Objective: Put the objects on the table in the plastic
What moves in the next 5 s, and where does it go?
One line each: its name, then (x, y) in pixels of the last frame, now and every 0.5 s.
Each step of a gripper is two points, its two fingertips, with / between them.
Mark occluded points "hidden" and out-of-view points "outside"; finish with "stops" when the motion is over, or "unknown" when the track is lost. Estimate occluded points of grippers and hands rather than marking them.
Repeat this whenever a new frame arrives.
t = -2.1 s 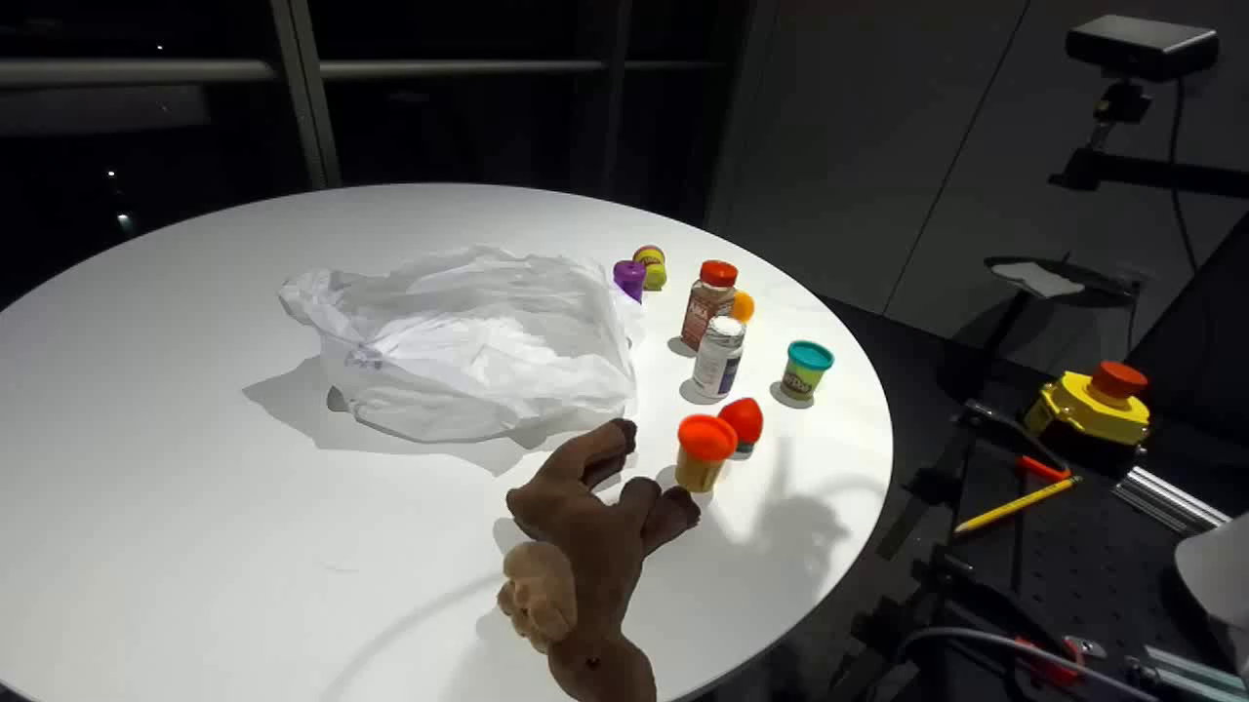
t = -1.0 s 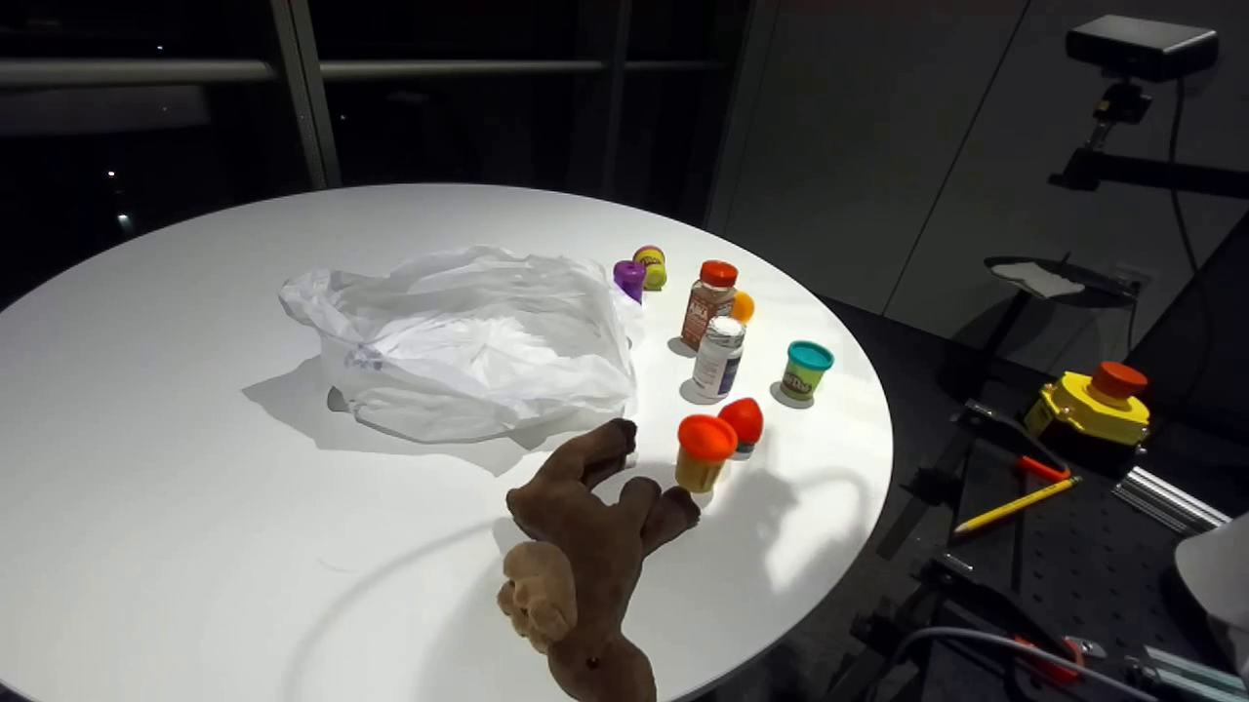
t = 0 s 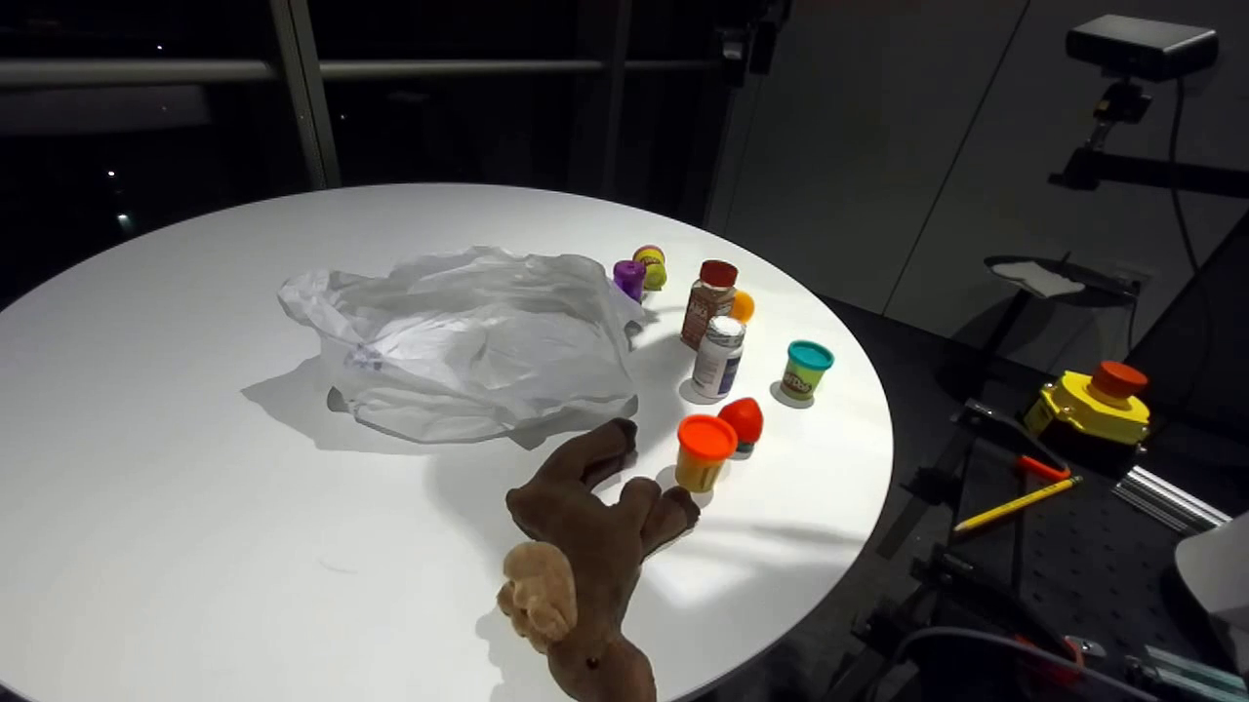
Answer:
yellow Play-Doh tub with pink lid: (650, 269) (650, 269) (650, 269) (650, 269) (650, 269) (650, 269) (651, 269) (659, 269) (665, 266) (647, 237) (584, 237)
gripper: (758, 73)/(734, 86) (700, 92)/(676, 99) (696, 90)/(672, 97) (687, 140)/(656, 146) (679, 210)/(639, 215) (668, 250)/(623, 254) (684, 249)/(636, 252) (694, 262)/(646, 267) (679, 270)/(656, 273) (662, 240)/(642, 243) (596, 221)/(574, 226)

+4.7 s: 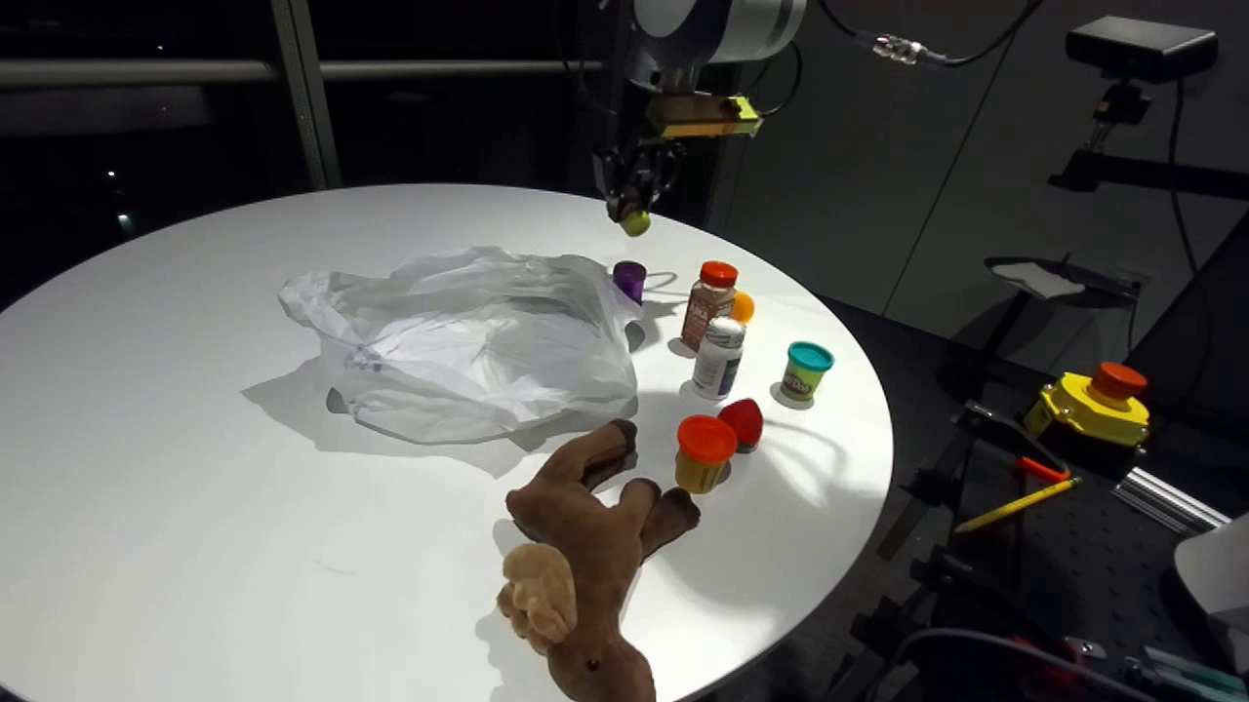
yellow Play-Doh tub with pink lid: (630, 213) (544, 259) (494, 294) (477, 318) (458, 337) (443, 341) stops
gripper: (639, 216)/(618, 219) (550, 249)/(527, 257) (497, 303)/(476, 318) (483, 320)/(464, 336) (470, 315)/(442, 338) (480, 262)/(435, 290) (584, 187)/(535, 206) (652, 212)/(605, 240) (649, 244)/(604, 269) (664, 242)/(620, 265) (666, 256)/(627, 277)

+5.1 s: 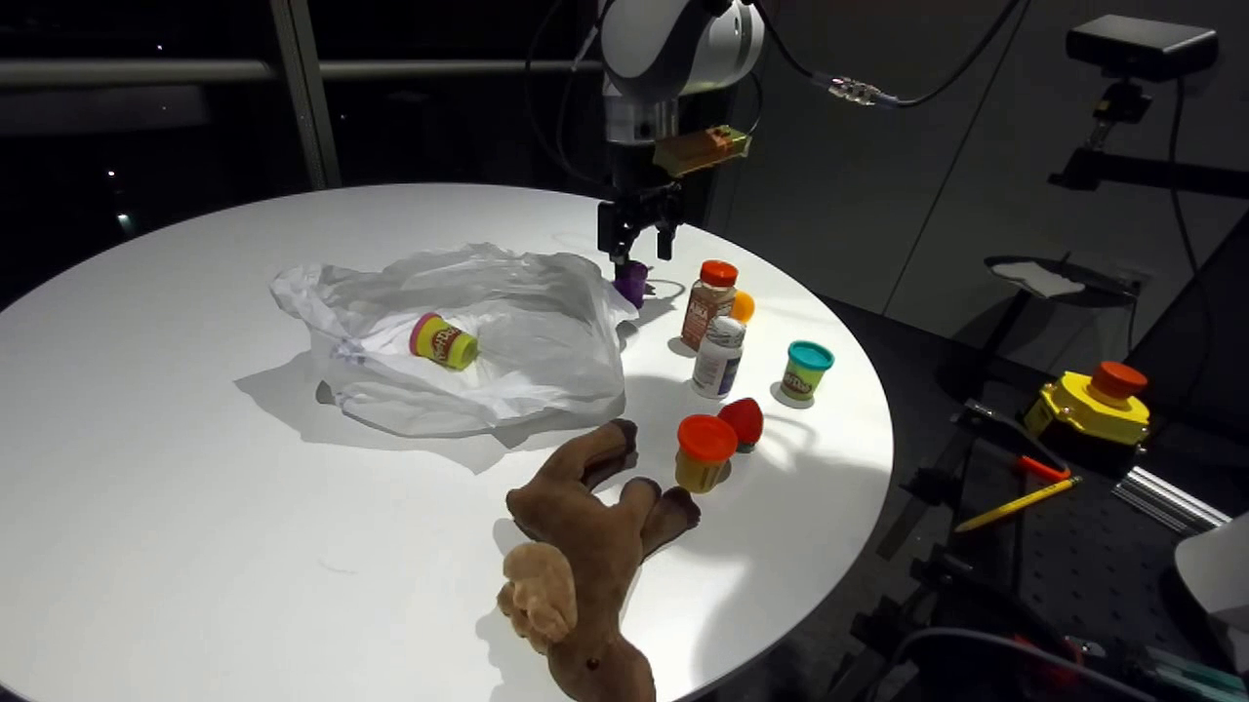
purple tub: (628, 283) (634, 283) (599, 228) (552, 240) (518, 292) (514, 326) stops
gripper: (664, 259)/(627, 279) (651, 275)/(633, 285) (625, 226)/(604, 234) (563, 197)/(535, 210) (536, 294)/(510, 312) (531, 305)/(497, 331) (550, 228)/(493, 263) (675, 143)/(618, 171) (750, 189)/(718, 208) (757, 247)/(740, 264) (722, 270)/(702, 292)

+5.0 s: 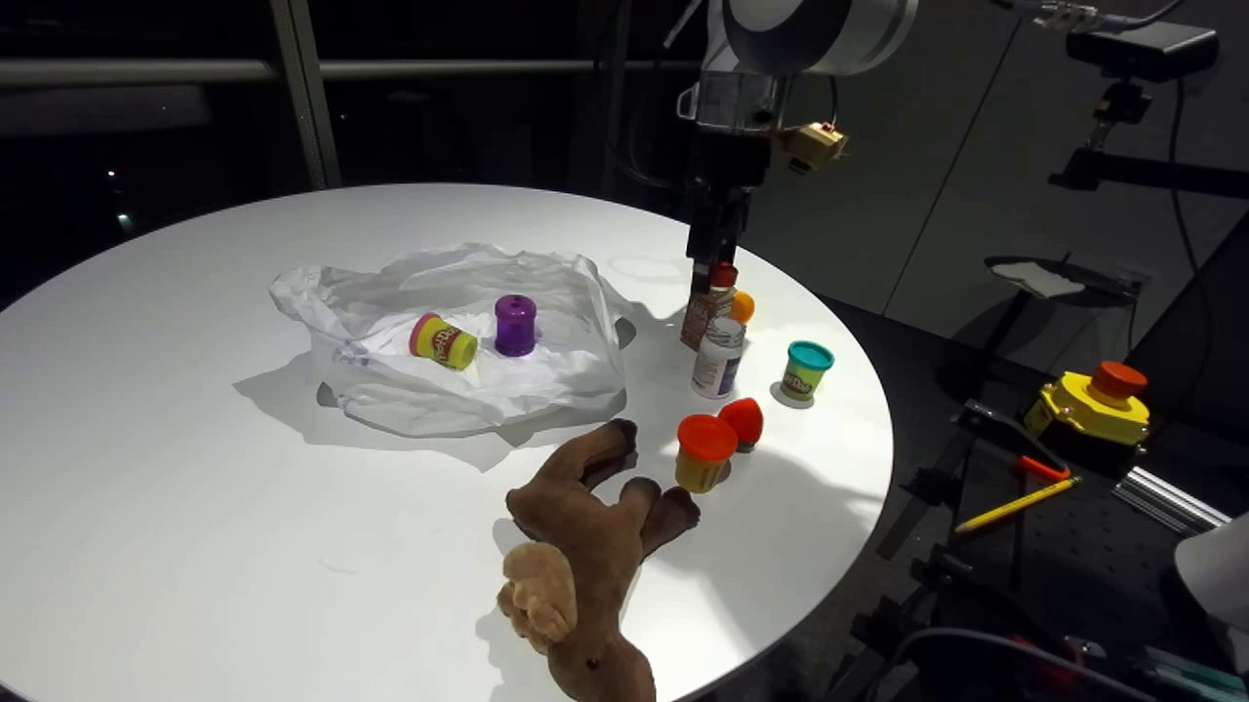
spice jar with red lid: (708, 306) (709, 306) (710, 304) (673, 245) (635, 203) (600, 279) (576, 301) stops
gripper: (722, 270)/(702, 292) (723, 277)/(700, 298) (719, 287)/(705, 298) (686, 194)/(664, 205) (649, 181)/(626, 195) (611, 265)/(593, 280) (585, 282)/(567, 297) (579, 285)/(562, 299) (584, 270)/(558, 296) (593, 180)/(550, 204) (694, 151)/(646, 166)

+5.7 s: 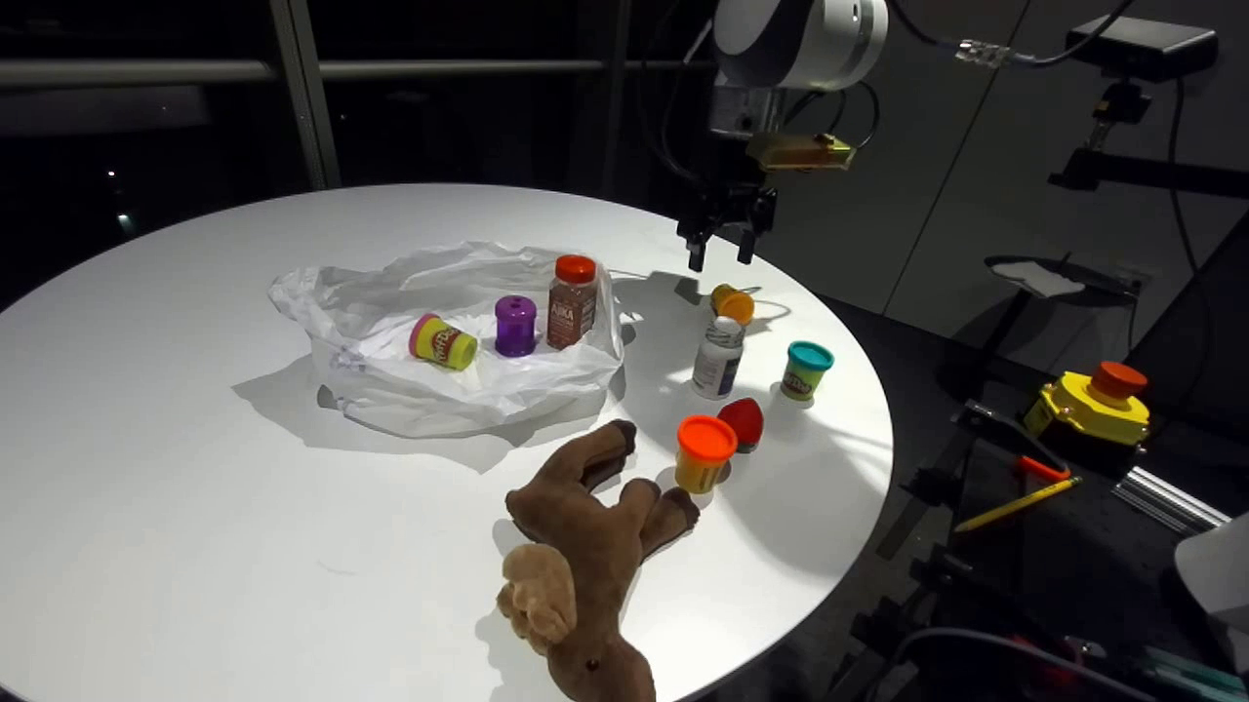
yellow Play-Doh tub with orange lid: (734, 304) (734, 301) (735, 297) (724, 280) (663, 209) (581, 252) (541, 306) (503, 357) stops
gripper: (743, 263)/(699, 271) (751, 281)/(706, 289) (748, 304)/(721, 310) (738, 286)/(719, 288) (666, 215)/(645, 216) (565, 271)/(543, 278) (532, 351)/(514, 362) (506, 342)/(477, 363) (526, 249)/(470, 278) (671, 197)/(621, 221) (733, 261)/(702, 283)

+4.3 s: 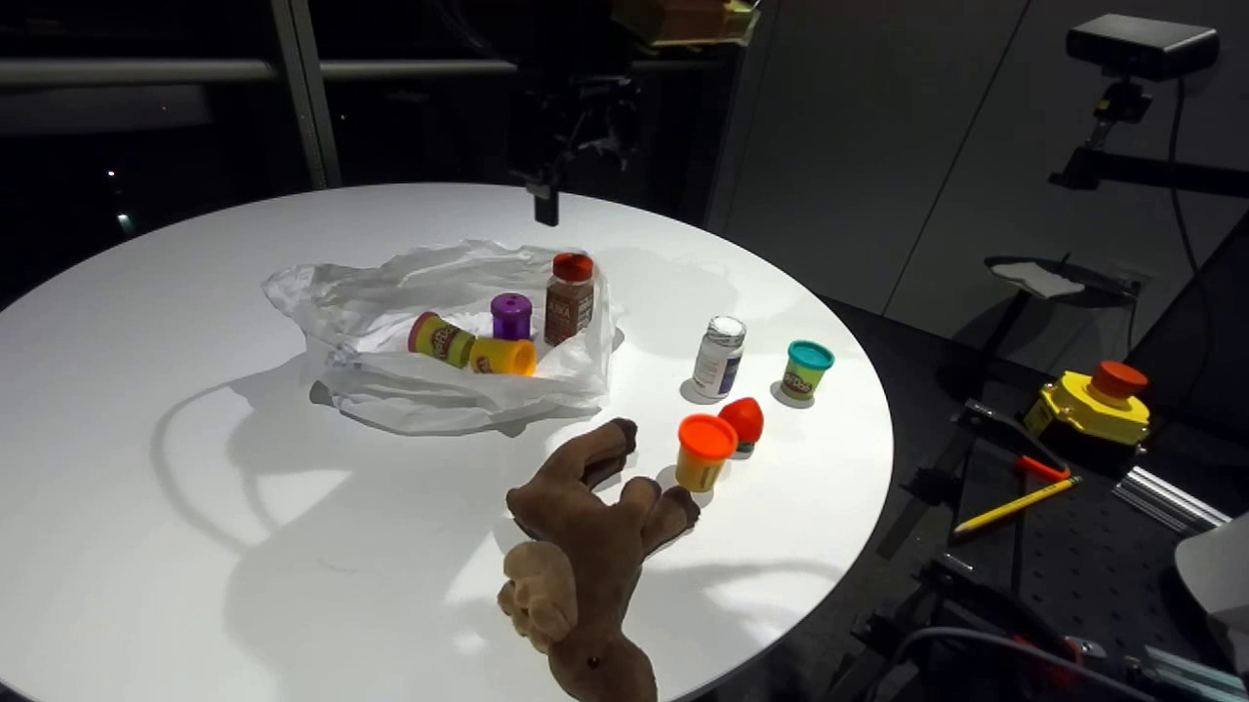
white pill bottle: (718, 359) (718, 359) (718, 360) (718, 362) (723, 364) (726, 365) (726, 365) (728, 363) (719, 314) (670, 204) (558, 233)
gripper: (606, 198)/(550, 222) (714, 232)/(675, 255) (742, 287)/(717, 308) (739, 314)/(720, 340) (722, 305)/(701, 331) (732, 305)/(711, 334) (747, 314)/(729, 348) (749, 332)/(737, 362) (738, 313)/(729, 331) (699, 182)/(683, 198) (583, 206)/(561, 223)

